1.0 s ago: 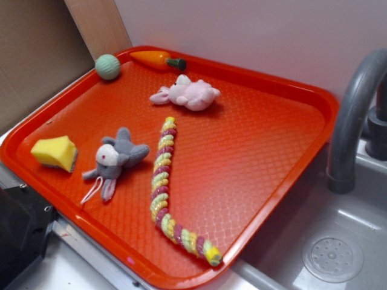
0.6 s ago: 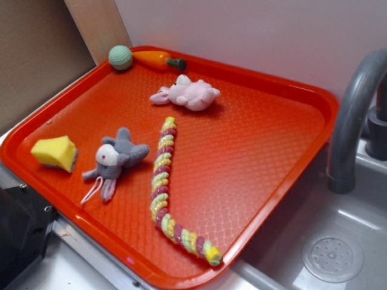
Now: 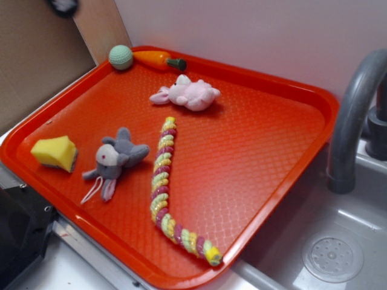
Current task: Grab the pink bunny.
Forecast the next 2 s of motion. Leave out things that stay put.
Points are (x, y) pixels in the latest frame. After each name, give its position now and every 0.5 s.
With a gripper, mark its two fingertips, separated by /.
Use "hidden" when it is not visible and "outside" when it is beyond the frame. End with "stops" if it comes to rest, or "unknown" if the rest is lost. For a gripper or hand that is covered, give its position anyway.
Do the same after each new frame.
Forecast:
pink plush bunny: (189, 94) (189, 94) (189, 94) (192, 95) (135, 72)
robot's right gripper: outside/(82, 12) (172, 36)/(168, 65) (204, 79)/(193, 109) (209, 93)/(208, 117) (152, 70)/(165, 88)

